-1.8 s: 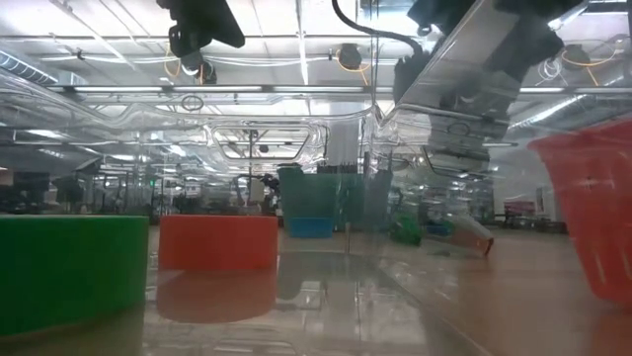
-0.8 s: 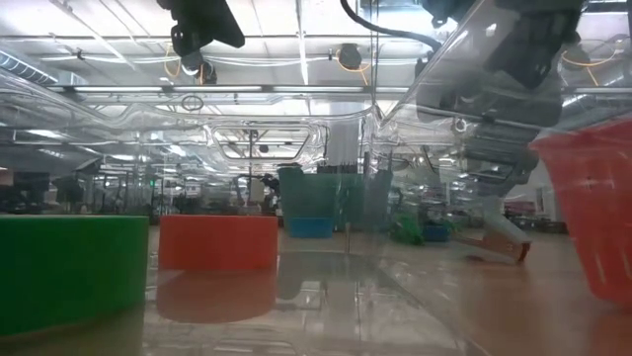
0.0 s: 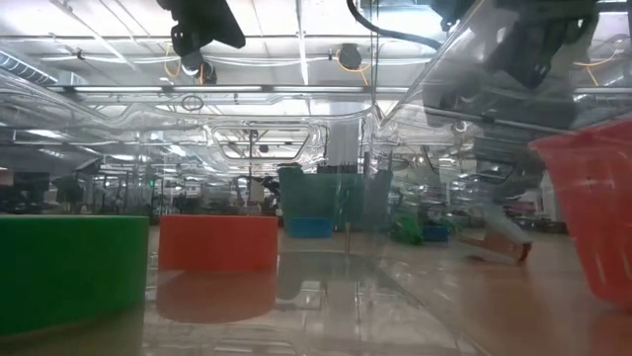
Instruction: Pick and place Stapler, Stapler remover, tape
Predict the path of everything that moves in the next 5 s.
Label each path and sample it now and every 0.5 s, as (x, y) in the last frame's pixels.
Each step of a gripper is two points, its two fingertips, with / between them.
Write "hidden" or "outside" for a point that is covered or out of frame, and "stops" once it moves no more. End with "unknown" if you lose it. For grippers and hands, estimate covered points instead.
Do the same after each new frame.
red and silver stapler: (499, 242) (513, 185) hidden hidden hidden hidden hidden hidden hidden hidden hidden
robot's left gripper: (243, 44)/(243, 44) (243, 44)/(243, 44) (244, 45)/(244, 45) (246, 56)/(246, 56) stops
robot's right gripper: (499, 213)/(499, 216) (485, 196)/(485, 196) outside outside outside outside outside outside (497, 95)/(500, 115) (433, 145)/(438, 157) (420, 187)/(427, 194)

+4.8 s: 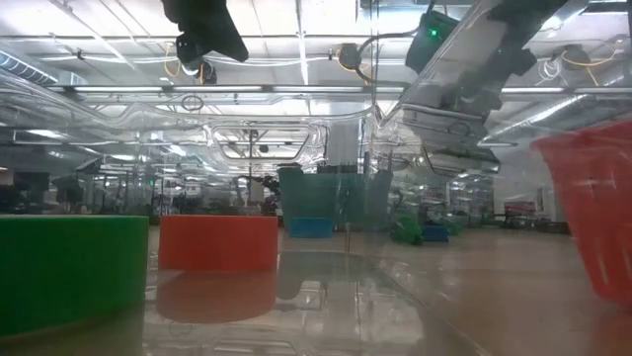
robot's right gripper: (420, 191)/(426, 195) (421, 191)/(433, 201) (448, 194)/(465, 198) (447, 196)/(452, 194) (455, 219)/(460, 216) (454, 235)/(460, 231) (455, 238)/(459, 237) (451, 237)/(452, 237) (445, 227)/(446, 227) (439, 213)/(447, 219) (427, 217)/(440, 222)

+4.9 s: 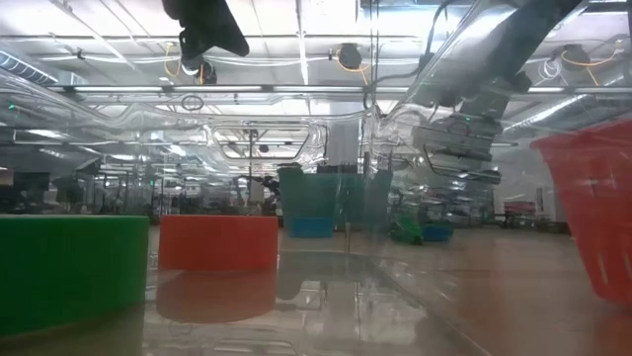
small green staple remover: (438, 227) (437, 226) (436, 224) (401, 158) (375, 125) (348, 175) hidden hidden hidden hidden hidden
robot's left gripper: (247, 52)/(247, 52) (249, 55)/(249, 55) (249, 55)/(249, 55) (248, 55)/(248, 55) (252, 56)/(252, 56) (233, 63)/(233, 62) (230, 63)/(230, 63) (230, 63)/(230, 63) (236, 57)/(236, 57) stops
robot's right gripper: (433, 213)/(446, 218) (425, 229)/(438, 233) (435, 232)/(439, 234) (385, 149)/(388, 152) (361, 128)/(365, 130) (342, 176)/(346, 177) (345, 205)/(350, 205) (336, 201)/(350, 203) (316, 111)/(329, 120) (369, 68)/(378, 80) (415, 159)/(423, 168)

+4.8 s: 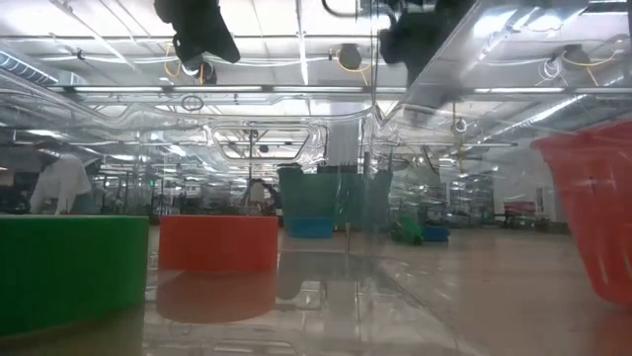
blue staple remover: (434, 233) (434, 233) (434, 233) (433, 230) (412, 191) (391, 151) (377, 113) (377, 157) (377, 179) hidden hidden
robot's left gripper: (238, 59)/(238, 59) (238, 59)/(238, 59) (238, 59)/(238, 59) (237, 59)/(237, 59) (237, 58)/(237, 58) (237, 58)/(237, 58) (247, 50)/(247, 49) (243, 48)/(243, 48) (233, 55)/(233, 55) stops
robot's right gripper: (407, 121)/(414, 131) (430, 195)/(440, 203) (424, 211)/(437, 220) (416, 231)/(429, 239) (423, 243)/(432, 247) (388, 184)/(393, 190) (349, 104)/(354, 107) (381, 189)/(387, 190) (393, 191)/(399, 191) (388, 190)/(395, 190) (381, 188)/(396, 189)

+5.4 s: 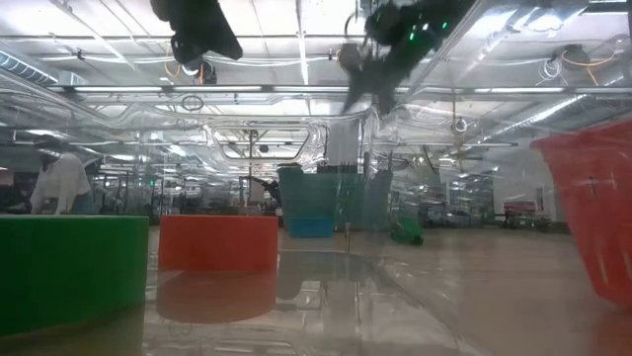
robot's left gripper: (240, 55)/(240, 55) (267, 36)/(267, 36) (281, 37)/(281, 36) (282, 37)/(282, 37) (283, 68)/(283, 68) (285, 138)/(292, 132) (266, 151)/(281, 141) (268, 145)/(281, 136) stops
robot's right gripper: (341, 119)/(353, 128) (335, 8)/(340, 28) (466, 26)/(467, 44) (562, 120)/(565, 142) (482, 99)/(485, 123) (458, 70)/(460, 94) (453, 61)/(454, 85) (515, 38)/(511, 68) (543, 87)/(541, 102) (431, 142)/(445, 169) (386, 191)/(410, 213)

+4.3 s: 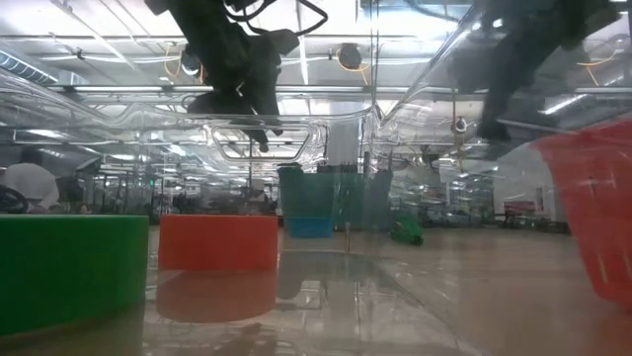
green stapler: (407, 230) (407, 230) (407, 230) (405, 230) (399, 230) (383, 233) (379, 233) (379, 233) (378, 232) (369, 203) (370, 160)
robot's left gripper: (268, 141)/(281, 133) (268, 140)/(280, 132) (258, 147)/(267, 141) (250, 151)/(256, 146) (251, 151)/(256, 146) (250, 150)/(254, 145) (248, 150)/(252, 145) (244, 149)/(248, 145) (244, 143)/(248, 137) (253, 93)/(258, 82) (250, 80)/(256, 69)
robot's right gripper: (482, 143)/(489, 162) (419, 191)/(440, 215) (379, 213)/(406, 226) (394, 228)/(422, 235) (400, 230)/(407, 232) (367, 179)/(369, 180) (365, 181)/(385, 193) (366, 223)/(400, 234) (369, 247)/(392, 250) (358, 214)/(363, 216) (353, 121)/(357, 123)

